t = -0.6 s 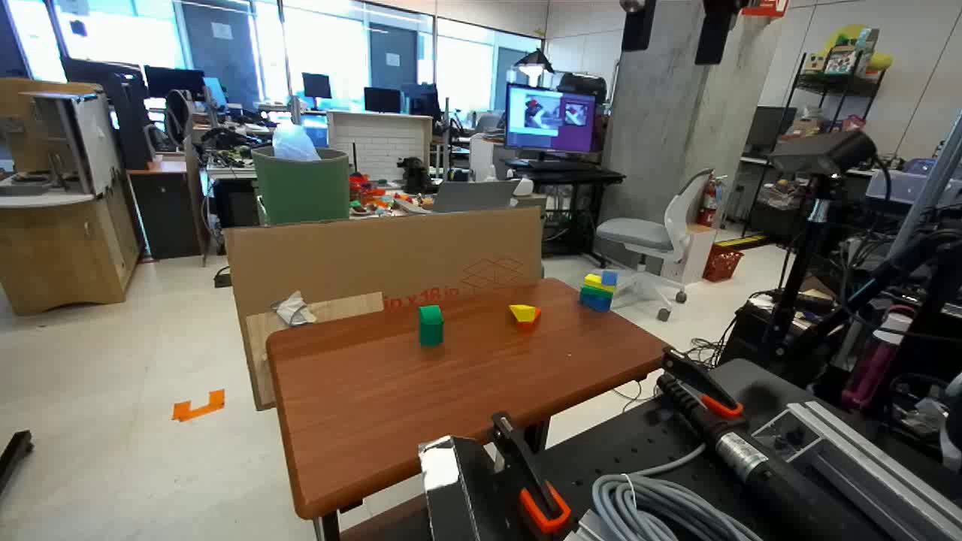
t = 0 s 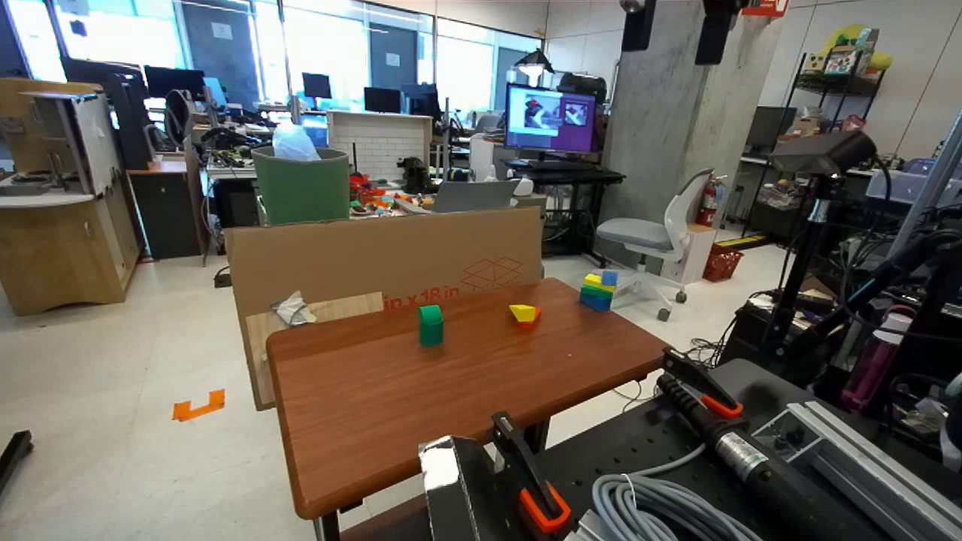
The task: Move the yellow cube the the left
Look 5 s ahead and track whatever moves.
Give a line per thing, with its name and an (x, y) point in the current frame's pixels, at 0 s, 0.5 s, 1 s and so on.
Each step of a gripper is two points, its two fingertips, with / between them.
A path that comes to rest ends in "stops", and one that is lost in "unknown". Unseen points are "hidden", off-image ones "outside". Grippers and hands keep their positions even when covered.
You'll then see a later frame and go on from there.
gripper: (705, 62)/(638, 52) (705, 62)/(638, 52) (705, 62)/(638, 52) (704, 62)/(636, 52) (652, 78)/(586, 72) (593, 109)/(534, 107) (576, 142)/(523, 141) (567, 184)/(515, 183) (549, 223)/(499, 223) (546, 252)/(497, 254) (550, 274)/(503, 277)

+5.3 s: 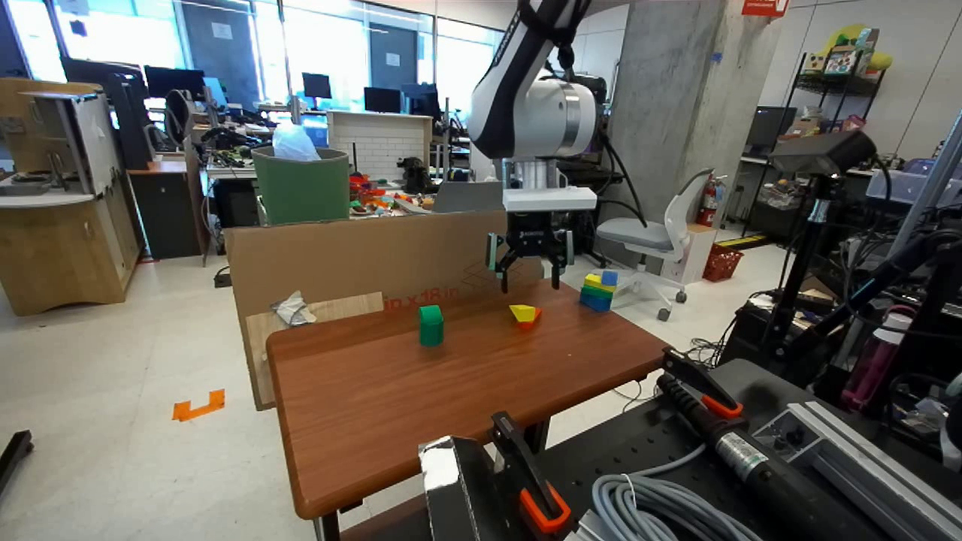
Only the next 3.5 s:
yellow block: (523, 313) (523, 312) (523, 312) (523, 312) (522, 333) (522, 352) stops
gripper: (553, 287)/(506, 291) (557, 309)/(511, 315) (535, 310)/(513, 314) (530, 308)/(513, 311) (508, 317)/(490, 322) (531, 345)/(513, 352) (538, 335)/(503, 349) (531, 258)/(480, 274)

